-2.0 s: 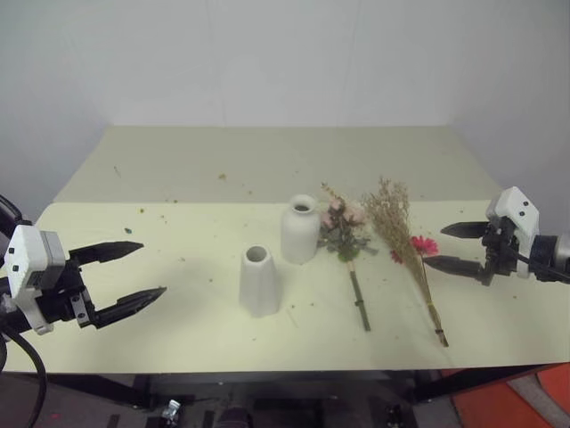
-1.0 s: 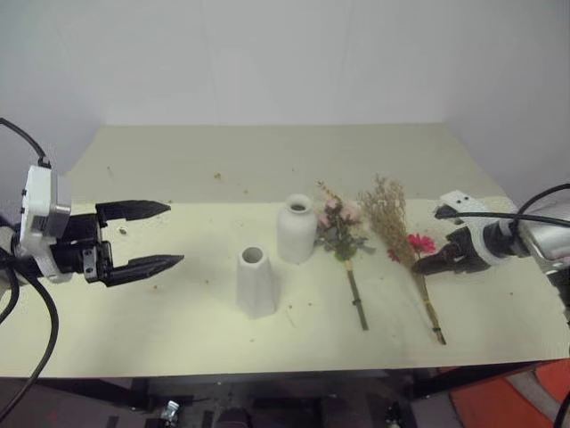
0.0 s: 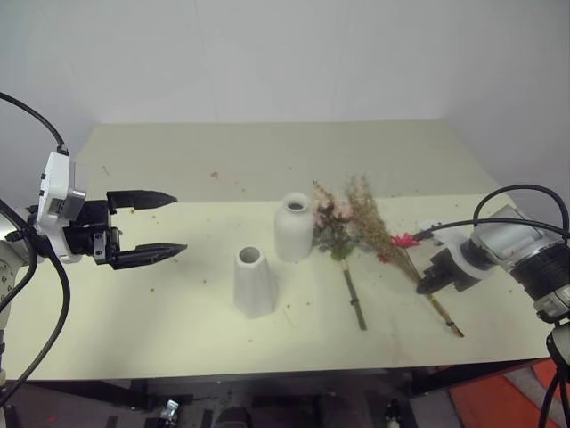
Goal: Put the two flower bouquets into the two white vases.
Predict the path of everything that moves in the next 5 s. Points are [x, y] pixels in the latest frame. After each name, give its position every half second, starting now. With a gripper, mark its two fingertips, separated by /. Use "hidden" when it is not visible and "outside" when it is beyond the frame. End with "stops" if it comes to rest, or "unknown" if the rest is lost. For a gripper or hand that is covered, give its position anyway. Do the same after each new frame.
dried bouquet with magenta flowers: [392, 243] [384, 159] [376, 55] [352, 37] [335, 51] [322, 62] [324, 61] [327, 60] [324, 64] [305, 96] [286, 128]
left gripper: [177, 200]/[187, 246] [184, 194]/[193, 238] [194, 187]/[202, 230] [201, 186]/[208, 227] [205, 188]/[212, 230] [209, 190]/[216, 232] stops
right gripper: [419, 287]/[416, 292] [388, 216]/[385, 219] [350, 129]/[347, 131] [319, 117]/[316, 121] [307, 135]/[304, 139] [297, 149]/[293, 152] [300, 147]/[297, 151] [303, 146]/[300, 149] [303, 150]/[300, 153] [306, 165]/[292, 177] [309, 179]/[284, 201]

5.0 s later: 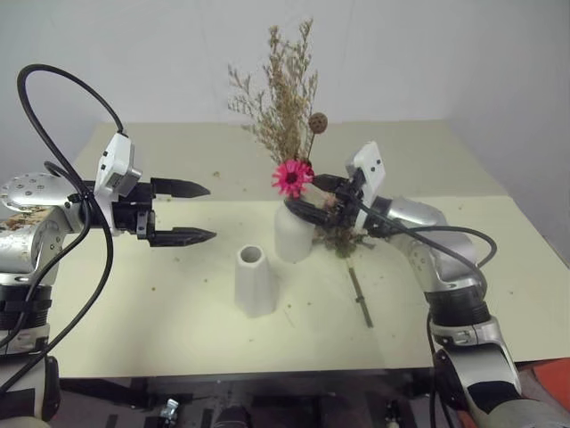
pale pink rose bouquet: [343, 238] [343, 238] [343, 238] [343, 238] [351, 234] [387, 172] [397, 83] [335, 66] [273, 61] [250, 80] [230, 114]
left gripper: [210, 193]/[216, 235] [220, 196]/[224, 239] [230, 199]/[231, 243] [227, 208]/[225, 255] [215, 218]/[214, 267] [212, 226]/[208, 275] [213, 229]/[208, 277] [210, 230]/[207, 276] [206, 230]/[206, 275] [197, 233]/[198, 279] [189, 238]/[191, 285]
right gripper: [309, 179]/[284, 201] [329, 212]/[312, 232] [351, 247]/[341, 261] [349, 264]/[344, 274] [354, 253]/[350, 261] [384, 204]/[381, 208] [381, 142]/[376, 146] [325, 138]/[318, 143] [270, 141]/[259, 148] [257, 166]/[246, 174] [248, 193]/[238, 203]

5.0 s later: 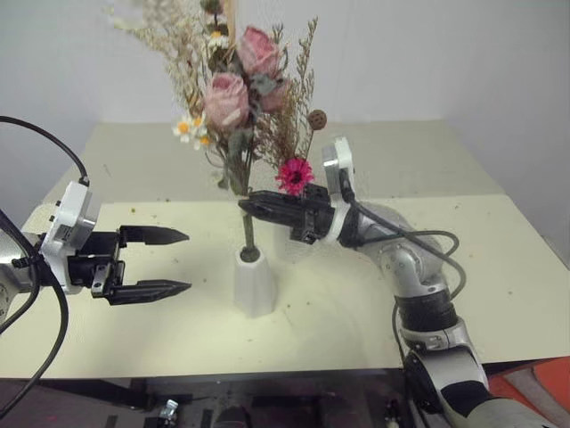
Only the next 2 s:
pale pink rose bouquet: [230, 114] [215, 149] [206, 160] stops
left gripper: [189, 238]/[191, 285] [187, 237]/[190, 284] [186, 238]/[190, 284] [173, 248]/[181, 293] [166, 251]/[180, 296]
right gripper: [248, 193]/[238, 203] [255, 200]/[245, 232] [302, 202]/[294, 239] [359, 215]/[350, 249] [384, 221]/[374, 254]

